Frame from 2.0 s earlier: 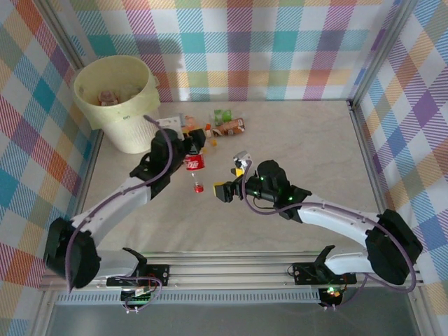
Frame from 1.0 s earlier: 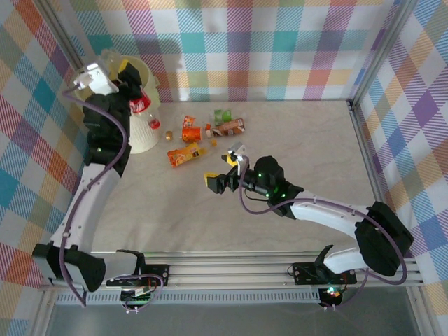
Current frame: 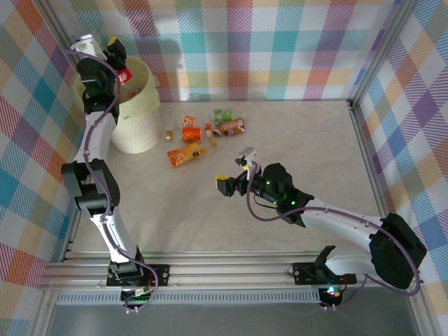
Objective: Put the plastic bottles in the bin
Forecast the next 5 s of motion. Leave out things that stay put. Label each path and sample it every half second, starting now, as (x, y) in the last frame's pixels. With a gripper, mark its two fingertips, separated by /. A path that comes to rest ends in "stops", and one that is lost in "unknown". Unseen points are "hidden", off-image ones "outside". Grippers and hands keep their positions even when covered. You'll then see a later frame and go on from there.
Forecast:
clear cola bottle with red label: (117, 66) (117, 73) (126, 87) (129, 90) stops
bottle with yellow-orange label and yellow cap: (190, 153) (190, 153) (190, 153) (190, 153) (190, 153) (190, 153) (191, 153) (193, 156) (196, 159) (198, 159) (200, 159)
robot's left gripper: (99, 42)/(112, 38) (106, 50)/(121, 47) (113, 61)/(129, 56) (109, 59)/(133, 51) (135, 67)/(163, 62) (175, 121)/(201, 125) (185, 143)/(207, 150) (191, 150)/(210, 159) (194, 154)/(209, 162) (196, 154)/(211, 163) (199, 154)/(209, 160)
robot's right gripper: (217, 176)/(235, 161) (216, 178)/(235, 164) (215, 176)/(234, 163) (214, 176)/(233, 164) (218, 174)/(239, 166) (224, 173)/(246, 168) stops

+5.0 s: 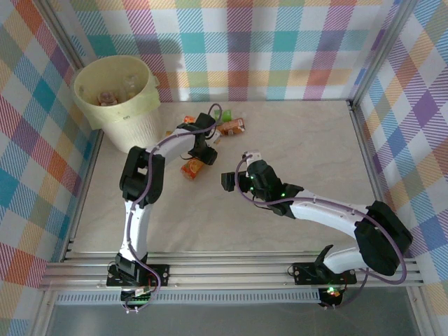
bottle with yellow-orange label and yellow cap: (200, 159) (199, 145) (180, 126) (143, 92) (117, 67) (107, 71) (102, 86) (97, 91) (95, 91) stops
robot's left gripper: (199, 154)/(209, 160) (201, 139)/(211, 142) (182, 118)/(193, 119) (135, 90)/(148, 88) (101, 52)/(115, 47) (88, 56)/(101, 51) (83, 73)/(97, 66) (76, 76)/(97, 63) (76, 77)/(97, 59) (92, 71)/(109, 51) (121, 101)/(136, 85)
robot's right gripper: (225, 175)/(247, 171) (218, 178)/(238, 169) (210, 180)/(228, 167) (204, 177)/(220, 163) (204, 176)/(221, 163) (207, 174)/(225, 161) (209, 174)/(227, 162) (209, 175)/(228, 162) (212, 172)/(232, 161) (219, 169)/(241, 162) (237, 146)/(258, 153)

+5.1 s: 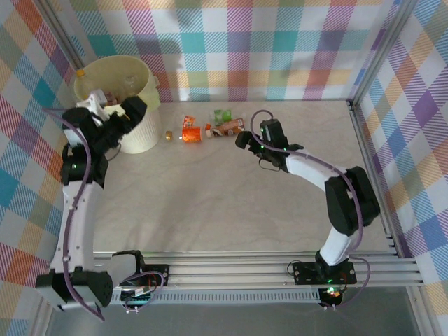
bottle with brown label: (227, 129) (227, 129) (226, 130) (225, 136) (223, 153) (221, 169) (219, 183) (218, 185) (218, 187) (212, 178) (197, 156)
robot's left gripper: (130, 114)/(144, 100) (152, 162)/(165, 148) (153, 170)/(166, 156) (157, 174)/(171, 161) (165, 173)/(180, 162) (192, 179)/(209, 173) (209, 178)/(230, 179) (211, 178)/(229, 188) (215, 183)/(226, 190) (211, 175)/(223, 180) (193, 155)/(205, 155)
robot's right gripper: (239, 140)/(259, 149) (236, 122)/(253, 133) (229, 117)/(248, 127) (233, 123)/(246, 130) (235, 134)/(248, 139) (233, 156)/(241, 157) (229, 156)/(242, 160) (244, 156)/(257, 163) (246, 155)/(265, 163) (242, 153)/(263, 156) (227, 155)/(246, 153)

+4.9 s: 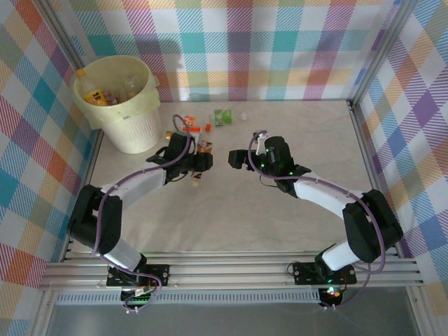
bottle with brown label: (201, 161) (172, 124) (140, 69) (115, 42) (105, 48) hidden hidden (117, 99) stops
robot's left gripper: (197, 159)/(209, 159) (170, 123)/(181, 121) (133, 53)/(148, 50) (103, 41)/(117, 35) (91, 47)/(103, 41) (79, 54)/(99, 42) (77, 56)/(99, 38) (115, 61)/(138, 42) (165, 111)/(185, 94) (177, 140)/(189, 118) (183, 144)/(192, 126)
robot's right gripper: (230, 154)/(249, 153) (218, 151)/(236, 146) (219, 149)/(237, 143) (222, 149)/(241, 143) (221, 151)/(241, 144) (221, 149)/(241, 142) (226, 148)/(247, 141) (232, 150)/(253, 145) (234, 152)/(255, 148) (236, 156)/(258, 153) (240, 157)/(262, 153)

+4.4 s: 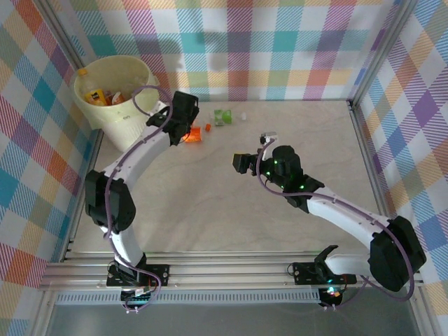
bottle with orange label and gold cap: (187, 135) (186, 136) (185, 138) (184, 140) (183, 143) (181, 139) (172, 102) (154, 83) (127, 76) (118, 81) (123, 92)
robot's left gripper: (173, 132)/(187, 110) (184, 144)/(193, 125) (181, 142)/(187, 125) (182, 149)/(188, 135) (182, 148)/(187, 138) (180, 147)/(186, 136) (172, 107)/(181, 97) (151, 89)/(162, 79) (113, 76)/(124, 64) (105, 88)/(115, 76) (101, 93)/(117, 71)
robot's right gripper: (235, 154)/(257, 151) (239, 156)/(260, 153) (243, 158)/(265, 155) (244, 157)/(267, 154) (244, 158)/(267, 154) (242, 159)/(265, 156) (241, 160)/(263, 157) (239, 161)/(261, 158) stops

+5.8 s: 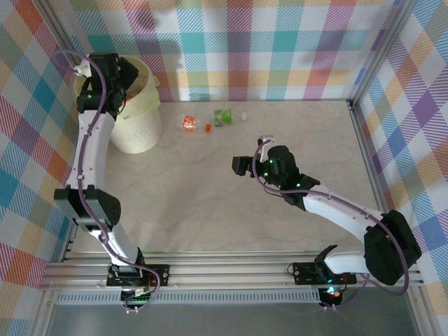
clear bottle with green label: (226, 117) (226, 117) (226, 117) (226, 118) (225, 122) (222, 130) (218, 139) (212, 147) (207, 155) (192, 142) (163, 99)
robot's left gripper: (108, 91)/(126, 69) (155, 118)/(172, 101) (166, 140)/(182, 127) (162, 152)/(179, 139) (164, 154)/(181, 141) (165, 155)/(182, 141) (167, 155)/(184, 142) (181, 154)/(198, 143) (184, 159)/(198, 146) (190, 155)/(198, 147) (155, 97)/(167, 90)
robot's right gripper: (235, 158)/(256, 156) (232, 140)/(253, 136) (229, 130)/(245, 116) (230, 126)/(240, 109) (227, 126)/(233, 112) (231, 129)/(235, 121) (227, 142)/(230, 134) (218, 158)/(222, 150) (209, 168)/(213, 160) (205, 167)/(211, 157) (208, 160)/(224, 140)

